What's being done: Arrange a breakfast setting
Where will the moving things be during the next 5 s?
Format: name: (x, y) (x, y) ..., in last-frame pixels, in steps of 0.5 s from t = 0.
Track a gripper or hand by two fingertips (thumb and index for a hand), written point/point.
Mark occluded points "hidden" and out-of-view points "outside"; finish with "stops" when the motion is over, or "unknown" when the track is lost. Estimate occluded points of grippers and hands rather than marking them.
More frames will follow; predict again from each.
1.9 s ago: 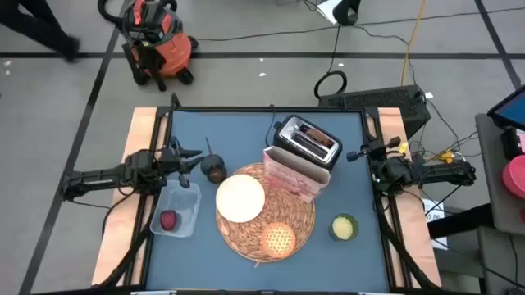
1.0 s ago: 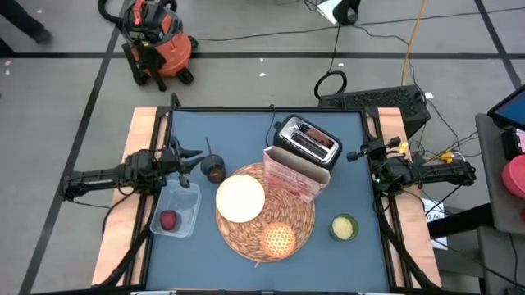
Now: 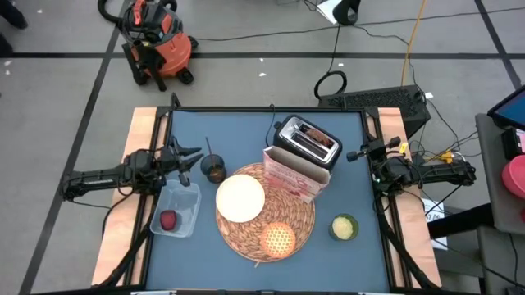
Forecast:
robot's left gripper: (202, 150)/(204, 155) (202, 149)/(203, 154) (201, 146)/(202, 150) (201, 146)/(202, 150) (201, 147)/(202, 150) (200, 144)/(203, 155) (199, 142)/(202, 154) (199, 138)/(197, 153) (217, 142)/(218, 158) (240, 145)/(244, 164) (249, 150)/(253, 170)
robot's right gripper: (363, 130)/(363, 130) (363, 130)/(363, 130) (363, 130)/(363, 130) (363, 130)/(363, 130) (363, 130)/(363, 130) (363, 130)/(363, 130) (363, 130)/(363, 130) (363, 130)/(363, 130) (363, 130)/(363, 130) (363, 130)/(363, 130) (340, 142)/(340, 142)

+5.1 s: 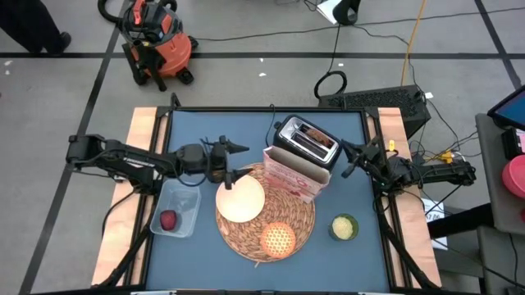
pink cereal box: (295, 175) (295, 175) (295, 175) (295, 175) (296, 175) (297, 175) (296, 173) (294, 169) (291, 161) (287, 152) (284, 143)
robot's left gripper: (250, 150)/(253, 170) (256, 145)/(259, 166) (277, 156)/(275, 176) (278, 157)/(277, 177) (278, 159)/(278, 180) (278, 163)/(278, 175) (278, 167)/(278, 171) (277, 166)/(277, 166) (274, 159)/(274, 159) (267, 146)/(267, 146) (266, 143)/(266, 144)

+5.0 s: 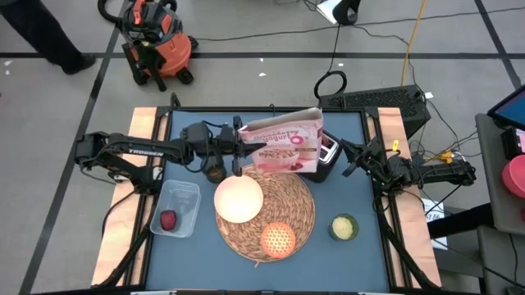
robot's right gripper: (340, 142)/(340, 142) (337, 147)/(341, 139) (342, 150)/(342, 139) (339, 149)/(342, 134) (325, 150)/(331, 132) (311, 153)/(317, 137) (300, 163)/(303, 147) (295, 165)/(296, 154) (295, 162)/(296, 156) stops

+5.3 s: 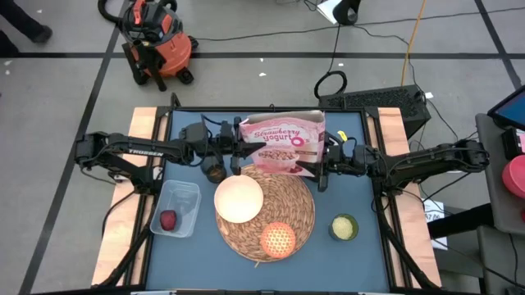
pink cereal box: (284, 143) (285, 142) (291, 138) (304, 125) (322, 110) (314, 110) (301, 111) (288, 113) (282, 115) (278, 118) (269, 120)
orange and black vacuum cleaner: (157, 43) (157, 43) (157, 43) (157, 43) (157, 43) (157, 43) (159, 42) (161, 42) (167, 42) (172, 43) (176, 43)
hand on the left: outside outside outside outside outside (68, 3)/(64, 7) (93, 20)/(90, 25) (119, 37)/(117, 42) (132, 30)/(129, 36) (139, 11)/(136, 16) (152, 5)/(147, 8)
hand on the right: outside outside outside outside outside outside outside (126, 14)/(130, 18) (130, 14)/(135, 19) (143, 9)/(148, 12) (160, 4)/(165, 6)
robot's left gripper: (266, 142)/(266, 143) (266, 137)/(266, 148) (261, 131)/(261, 143) (243, 126)/(245, 139) (241, 138)/(242, 151) (251, 143)/(250, 156) (252, 142)/(252, 156) (248, 131)/(248, 153) (239, 124)/(240, 149) (238, 123)/(239, 149) (235, 122)/(236, 147)
robot's right gripper: (296, 161)/(296, 155) (296, 160)/(297, 155) (298, 157)/(298, 152) (305, 146)/(306, 141) (314, 135)/(314, 129) (306, 135)/(307, 129) (287, 138)/(288, 131) (280, 136)/(281, 129) (278, 135)/(279, 129) (272, 139)/(273, 132) (260, 138)/(261, 131)

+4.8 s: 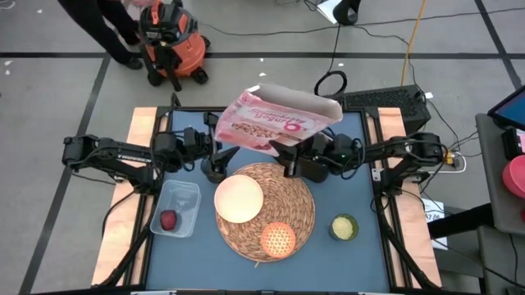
pink cereal box: (276, 120) (262, 120) (259, 121) (260, 124) (259, 123) (257, 120) (246, 119) (245, 148) (245, 177) (245, 187) (246, 191)
orange and black vacuum cleaner: (172, 43) (181, 43) (191, 45) stops
hand on the left: (144, 4)/(140, 7) (160, 6)/(155, 9) (162, 5)/(158, 12) (179, 7)/(172, 13) (178, 7)/(172, 14) (181, 6)/(175, 11) (188, 4)/(184, 8) (187, 8)/(189, 9) (186, 11)/(194, 10) stops
hand on the right: (153, 3)/(157, 5) (169, 6)/(174, 6) (178, 7)/(186, 7) (180, 4)/(185, 6) (182, 6)/(188, 7) (184, 5)/(190, 7) (194, 4)/(200, 7) outside outside outside outside
robot's left gripper: (237, 122)/(239, 148) (235, 122)/(236, 147) (231, 120)/(232, 146) (233, 126)/(233, 142) (233, 128)/(233, 139) (232, 127)/(232, 138) (225, 125)/(225, 136) (224, 145)/(220, 155) (221, 165)/(215, 174) (221, 175)/(215, 184) (218, 171)/(214, 181)
robot's right gripper: (270, 137)/(272, 130) (256, 138)/(257, 131) (255, 138)/(256, 131) (255, 139)/(255, 132) (254, 139)/(255, 131) (251, 147)/(252, 128) (274, 160)/(274, 140) (302, 164)/(300, 144) (307, 162)/(306, 143) (306, 169)/(304, 151) (304, 167)/(303, 148)

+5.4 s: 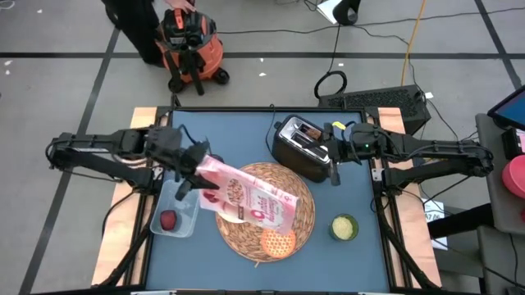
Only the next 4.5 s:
pink cereal box: (247, 195) (247, 201) (249, 206) (249, 206) (249, 204) (248, 206) stops
hand on the left: (185, 12)/(194, 11) (186, 12)/(195, 11) (187, 13)/(196, 11) (186, 13)/(196, 11) (176, 16)/(184, 19) (176, 10)/(185, 12) (175, 11)/(183, 10) (174, 11)/(182, 10) (164, 7)/(166, 10) (160, 27)/(157, 32)
robot's left gripper: (223, 178)/(220, 187) (224, 184)/(222, 193) (227, 189)/(226, 197) stops

